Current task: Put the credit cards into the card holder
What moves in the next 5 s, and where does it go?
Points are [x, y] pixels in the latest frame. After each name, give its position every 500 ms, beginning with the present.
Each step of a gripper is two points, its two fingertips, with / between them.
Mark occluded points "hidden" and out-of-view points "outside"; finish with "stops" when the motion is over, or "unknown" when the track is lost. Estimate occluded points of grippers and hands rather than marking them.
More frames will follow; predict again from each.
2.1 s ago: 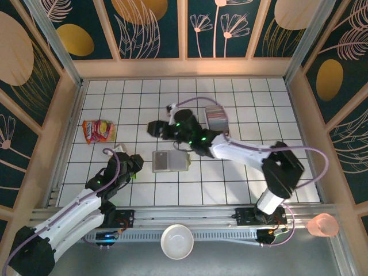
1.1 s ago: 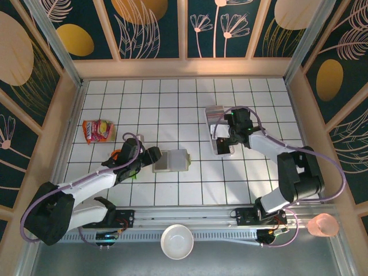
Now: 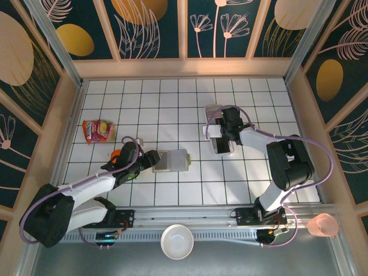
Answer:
black credit card: hidden hidden hidden hidden hidden hidden [175, 157] [172, 157] [170, 158] [168, 159] [165, 159]
robot's left gripper: [149, 159]/[157, 155] [149, 159]/[157, 156] [150, 159]/[157, 156] [151, 159]/[157, 156] [150, 159]/[156, 156] [150, 157]/[155, 156] [151, 158]/[154, 156] [152, 160]/[153, 160] [152, 162]/[152, 162] stops
robot's right gripper: [218, 134]/[217, 124] [219, 131]/[219, 125] [220, 129]/[219, 126] [220, 130]/[220, 130] [209, 127]/[209, 127] [187, 150]/[187, 150] [179, 154]/[179, 154] [176, 155]/[176, 155] [175, 156]/[175, 156] [173, 158]/[173, 158] [169, 158]/[169, 158]

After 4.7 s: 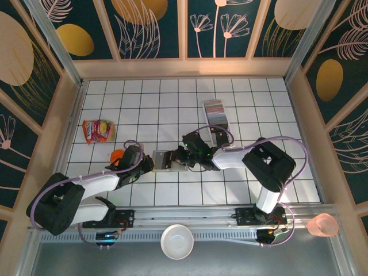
robot's right gripper: [172, 158]/[172, 158] [168, 158]/[168, 158] [168, 157]/[168, 157] [166, 157]/[166, 158] [167, 157]/[171, 158] [166, 158]/[168, 158] [163, 157]/[166, 157] [165, 155]/[169, 156] [164, 157]/[169, 157] [162, 157]/[166, 157] [167, 154]/[175, 154]

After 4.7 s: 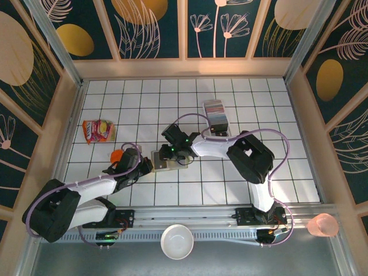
robot's left gripper: [151, 164]/[151, 164] [149, 163]/[150, 162] [149, 164]/[152, 163] [151, 164]/[154, 163] [151, 164]/[153, 163] [149, 164]/[151, 163] [141, 160]/[143, 159] [135, 159]/[137, 158] [142, 155]/[146, 153] [149, 152]/[158, 149] [148, 157]/[157, 154]
robot's right gripper: [162, 157]/[167, 157] [173, 157]/[181, 158] [174, 163]/[182, 163] [171, 163]/[179, 163] [166, 161]/[174, 162] [159, 161]/[166, 162] [154, 161]/[161, 162] [145, 156]/[152, 156] [177, 115]/[187, 106] [217, 133]/[218, 116] [222, 129]/[219, 115]

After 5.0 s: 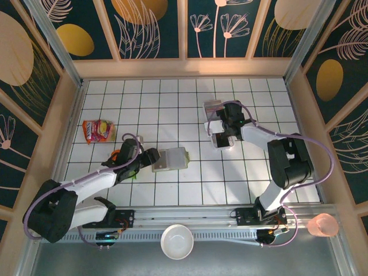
robot's right gripper: [222, 130]/[219, 115] [221, 128]/[217, 115] [218, 130]/[216, 120] [218, 128]/[217, 121] [218, 126]/[217, 122] [219, 126]/[219, 124] [219, 122]/[219, 122] [220, 116]/[220, 116] [220, 118]/[220, 118] [224, 120]/[224, 120] [227, 121]/[227, 121]

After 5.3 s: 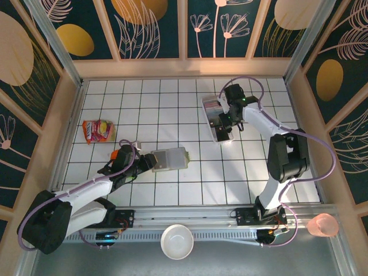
robot's right gripper: [227, 123]/[227, 123] [227, 126]/[227, 126] [228, 129]/[234, 126] [228, 134]/[236, 130] [230, 131]/[237, 127] [230, 130]/[235, 127] [230, 129]/[235, 126] [229, 129]/[236, 124] [229, 128]/[235, 125] [231, 125]/[236, 122] [226, 124]/[236, 117]

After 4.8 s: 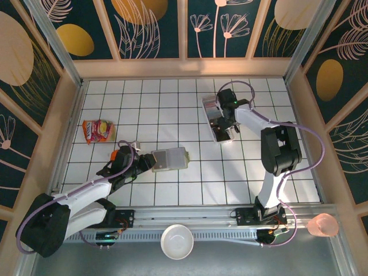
black credit card: [218, 122] hidden hidden hidden hidden hidden hidden hidden hidden hidden [195, 124]
robot's right gripper: [226, 127]/[236, 121] [221, 125]/[228, 114] [221, 124]/[222, 111] [219, 122]/[218, 111] [218, 119]/[218, 113] [219, 117]/[218, 115] [219, 116]/[219, 115] [220, 116]/[220, 115] [220, 115]/[220, 113] [221, 116]/[221, 116] [205, 118]/[205, 118]

